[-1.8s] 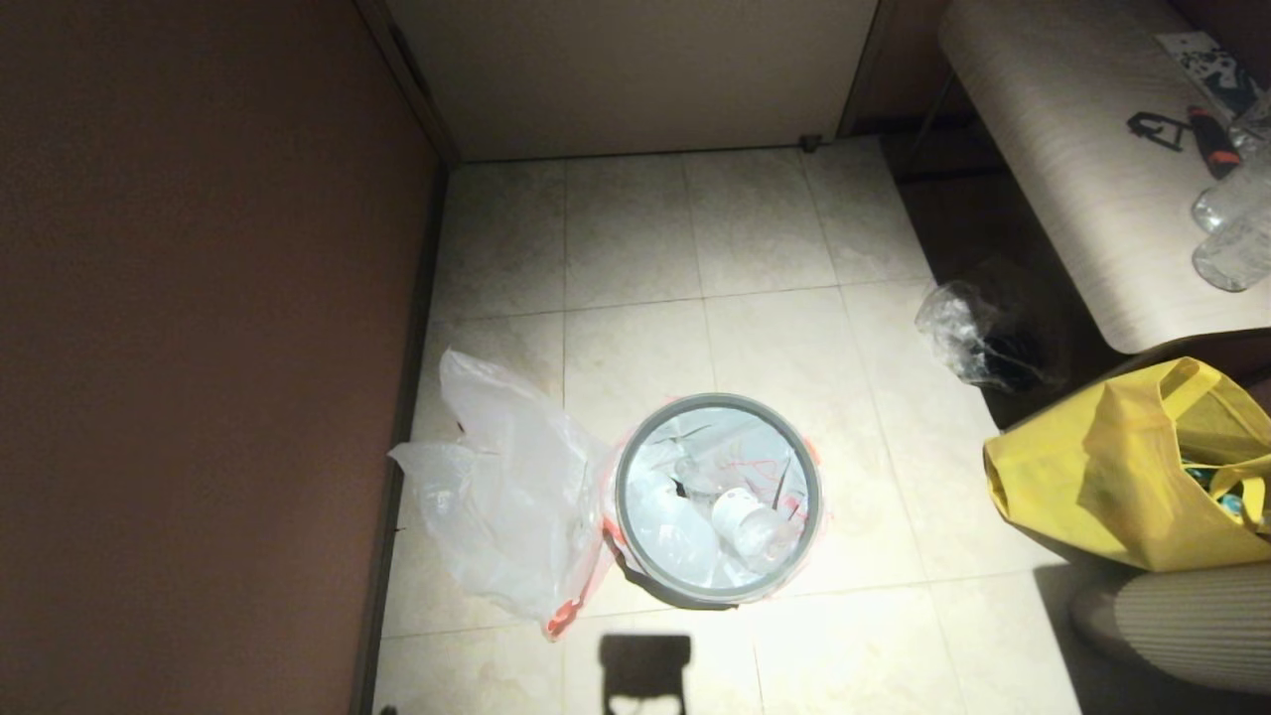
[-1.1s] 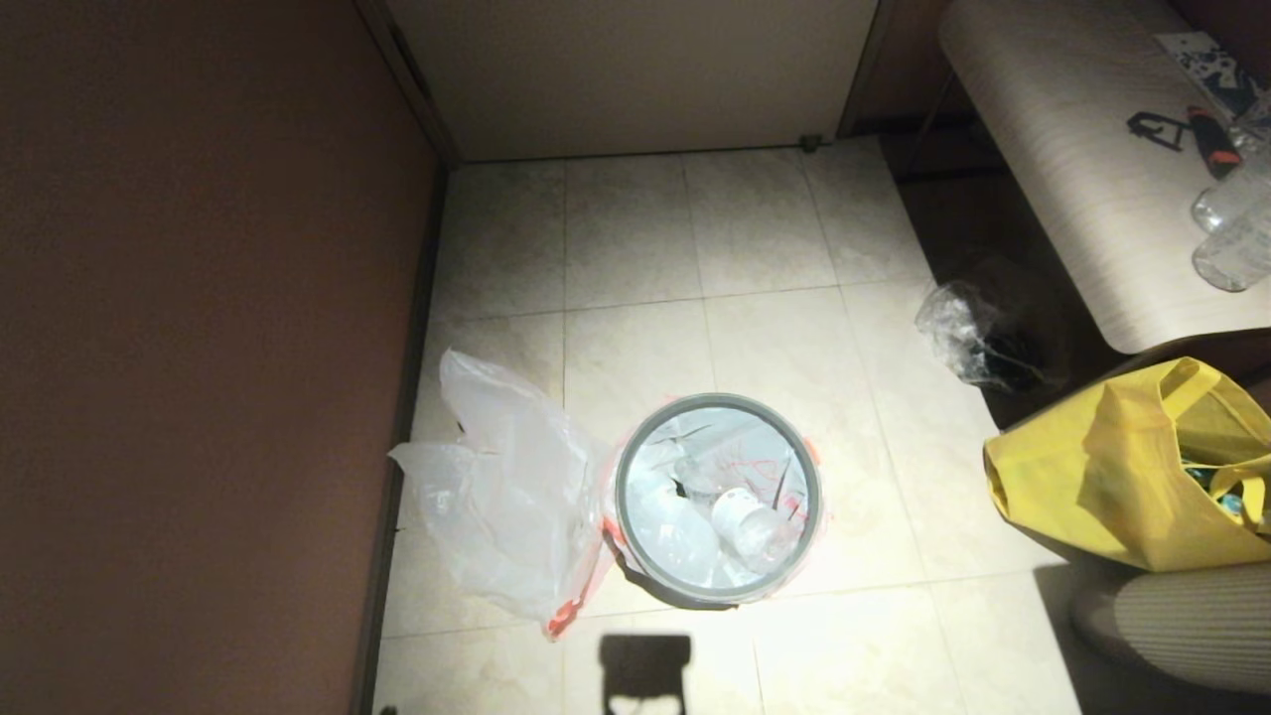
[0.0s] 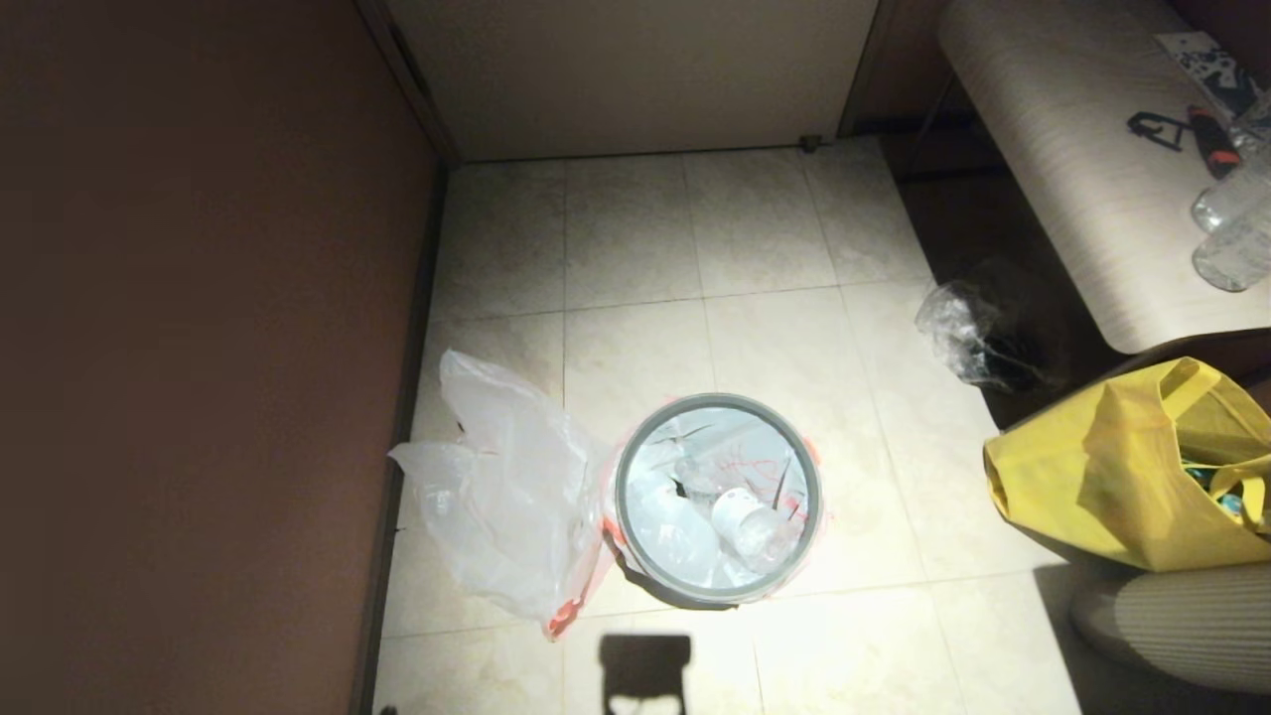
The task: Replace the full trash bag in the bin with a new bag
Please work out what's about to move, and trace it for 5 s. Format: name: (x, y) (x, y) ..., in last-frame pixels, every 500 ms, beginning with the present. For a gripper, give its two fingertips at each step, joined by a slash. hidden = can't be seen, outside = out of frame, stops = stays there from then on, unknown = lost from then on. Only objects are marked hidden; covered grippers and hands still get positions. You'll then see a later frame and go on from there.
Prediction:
robot's right gripper: outside outside outside outside outside (1098, 491)/(1100, 490) (918, 459)/(919, 458) (829, 461)/(838, 458) (795, 473)/(843, 459) (814, 468)/(817, 468) (818, 460)/(819, 459)

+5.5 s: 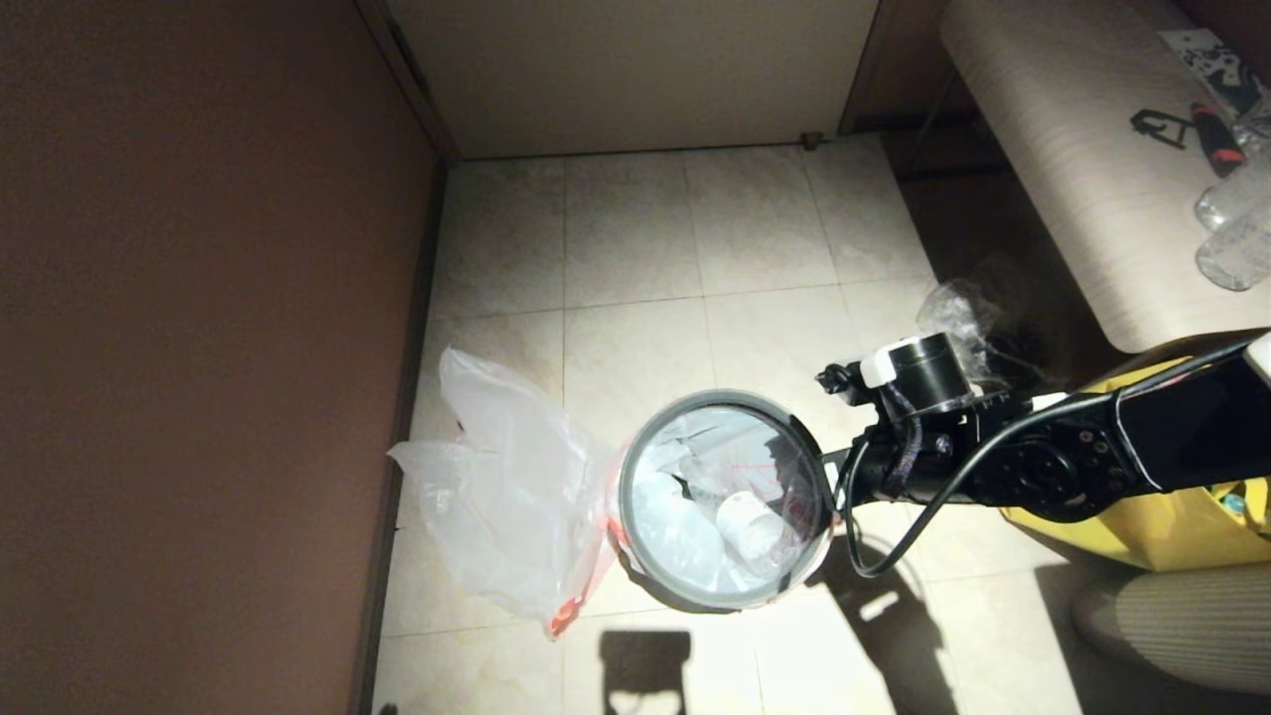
robot's right gripper: (828, 468)/(830, 467) (835, 463)/(836, 462) (795, 454)/(836, 445) (813, 450)/(815, 450) (813, 454)/(815, 453) (812, 453)/(813, 453) (798, 464)/(833, 457) (797, 464)/(859, 453) (810, 456)/(848, 450) (831, 448)/(834, 448) (835, 450)/(837, 449)

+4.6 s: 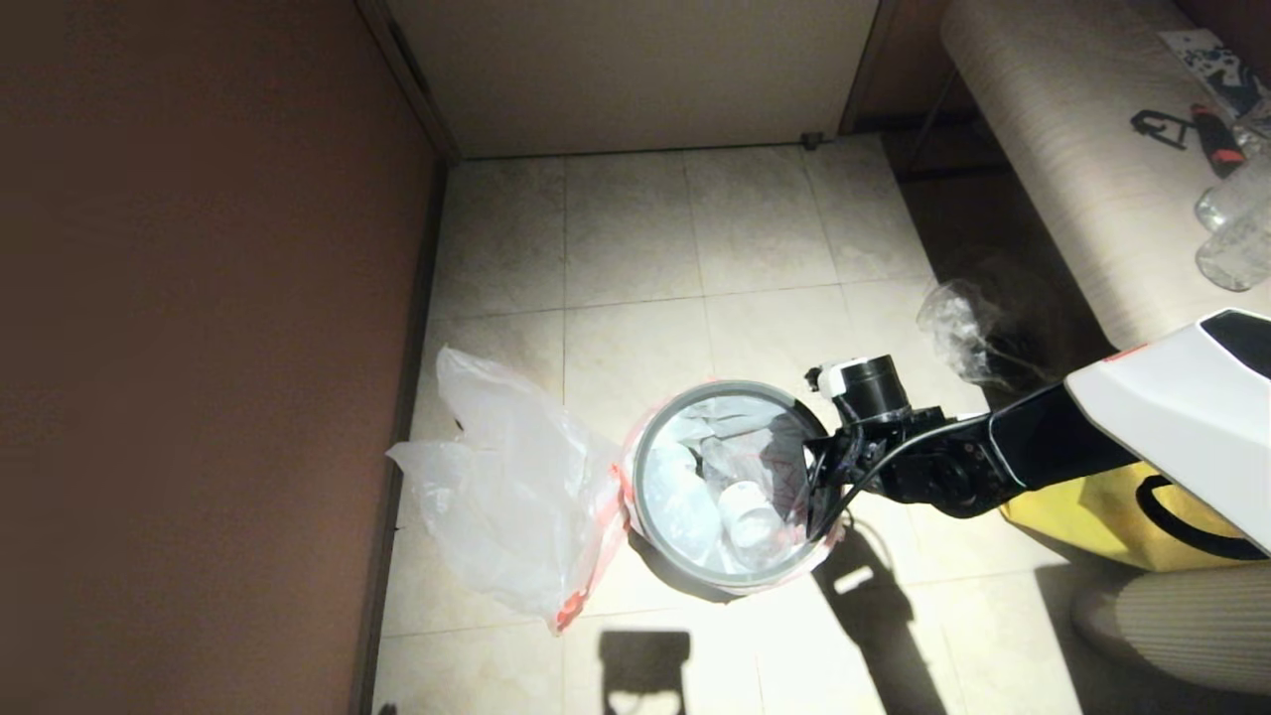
gray bin ring: (737, 485) (732, 483) (717, 495) (744, 487) (876, 559) (994, 631) (960, 617) (926, 604) (901, 593) stops
robot's right gripper: (832, 447)/(835, 447) (832, 450)/(834, 449) (813, 452)/(816, 451) (847, 435)/(851, 434) (994, 482)/(998, 481) (1160, 595)/(1164, 594) (1087, 600)/(1091, 599) (1003, 554)/(1006, 553) (973, 567)/(979, 565) (954, 591)/(997, 579) (952, 575)/(954, 575)

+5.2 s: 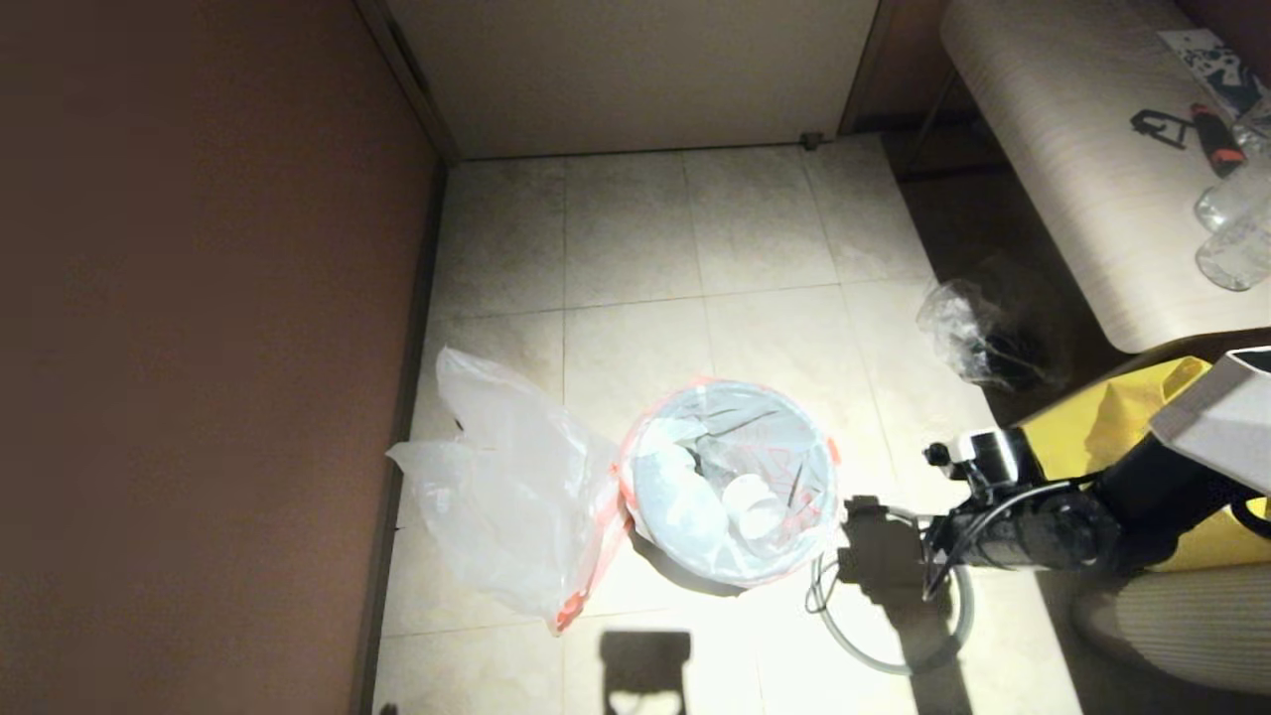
robot's right gripper: (931, 539)/(932, 539) (894, 448)/(895, 448) (848, 438)/(889, 432) (833, 440)/(893, 429) (829, 452)/(896, 439) (838, 426)/(910, 413) (831, 436)/(906, 424) (830, 443)/(903, 431) (827, 456)/(900, 443) (848, 434)/(925, 423) (848, 443)/(925, 430)

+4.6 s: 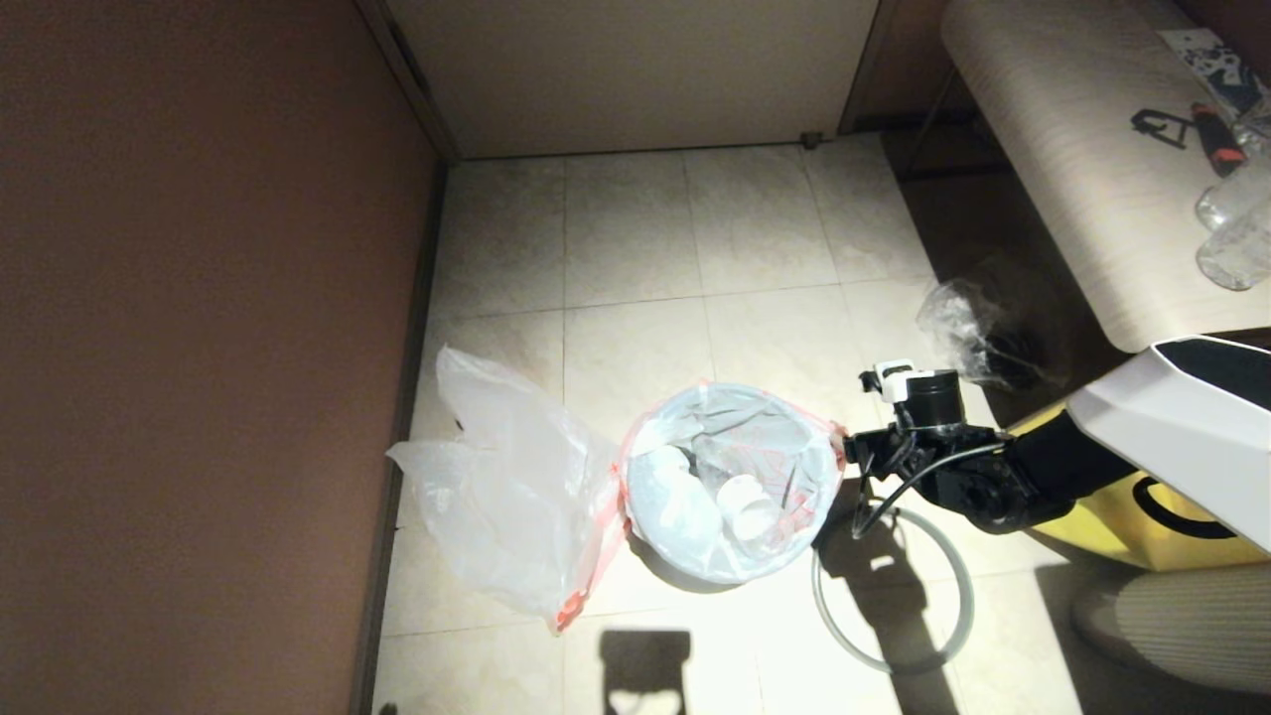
robot's right gripper: (850, 437)/(928, 426) (847, 446)/(923, 433) (837, 451)/(911, 440) (818, 453)/(888, 444) (820, 453)/(889, 445) (818, 453)/(888, 443) (817, 465)/(862, 460) (839, 463)/(841, 463) (841, 466)/(842, 466) (836, 461)/(837, 461) (815, 456)/(816, 457)

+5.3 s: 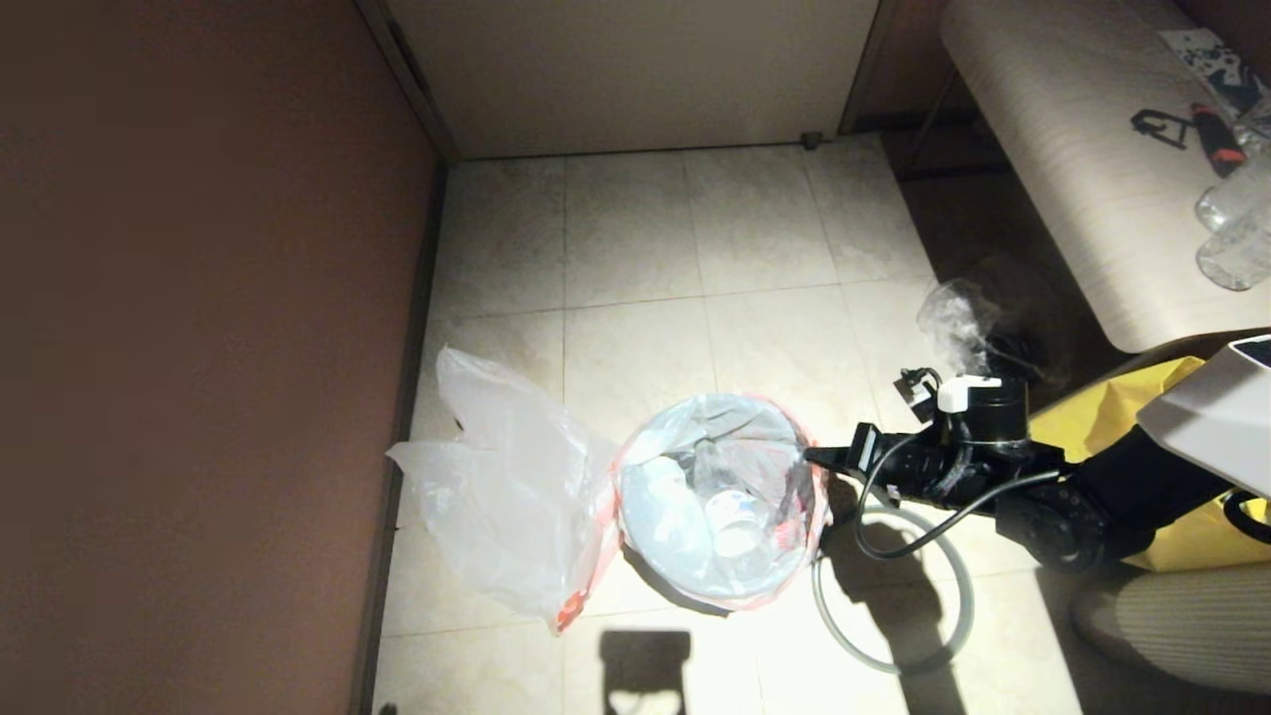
white trash bag with red print: (721, 500) (719, 497) (715, 494) (707, 485) (705, 469) (720, 428) (747, 302) (852, 202) (904, 214) (871, 281) (820, 294)
robot's right gripper: (807, 453)/(808, 454) (786, 448)/(787, 449) (790, 414)/(790, 415) (772, 384)/(773, 385) (780, 316)/(780, 317) (845, 128)/(844, 131) outside outside outside (999, 210)/(1001, 211) (945, 347)/(946, 348)

